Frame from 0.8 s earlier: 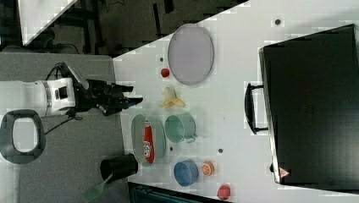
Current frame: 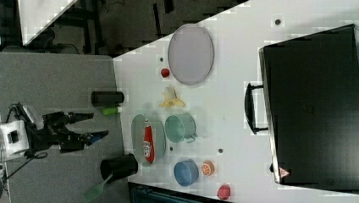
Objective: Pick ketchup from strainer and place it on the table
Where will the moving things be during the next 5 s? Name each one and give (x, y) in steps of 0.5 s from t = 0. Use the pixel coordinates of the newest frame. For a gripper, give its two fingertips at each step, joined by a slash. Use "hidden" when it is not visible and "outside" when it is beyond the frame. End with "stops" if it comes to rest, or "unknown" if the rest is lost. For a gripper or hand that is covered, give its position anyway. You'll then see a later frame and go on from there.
red ketchup bottle: (148, 142) (148, 142) (148, 142) (148, 142) (148, 141) (148, 140) (143, 139) (121, 142) (110, 138) (121, 118) (132, 98)
black robot gripper: (94, 116)/(108, 133) (101, 134)/(109, 141) (112, 148)/(115, 147) (135, 148)/(138, 147) (145, 147)/(148, 146) (148, 145)/(150, 144) (144, 144)/(147, 144) (122, 147)/(125, 148) (109, 143)/(114, 145) (119, 122)/(125, 127) (129, 101)/(136, 109)

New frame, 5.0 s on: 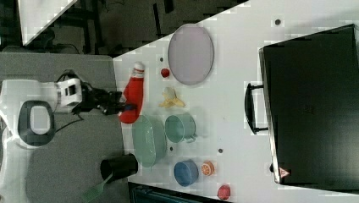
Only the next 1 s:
red ketchup bottle: (132, 96) (162, 98) (192, 100)
black robot gripper: (130, 99)/(137, 107) (159, 102)/(165, 110) (187, 105)/(192, 114)

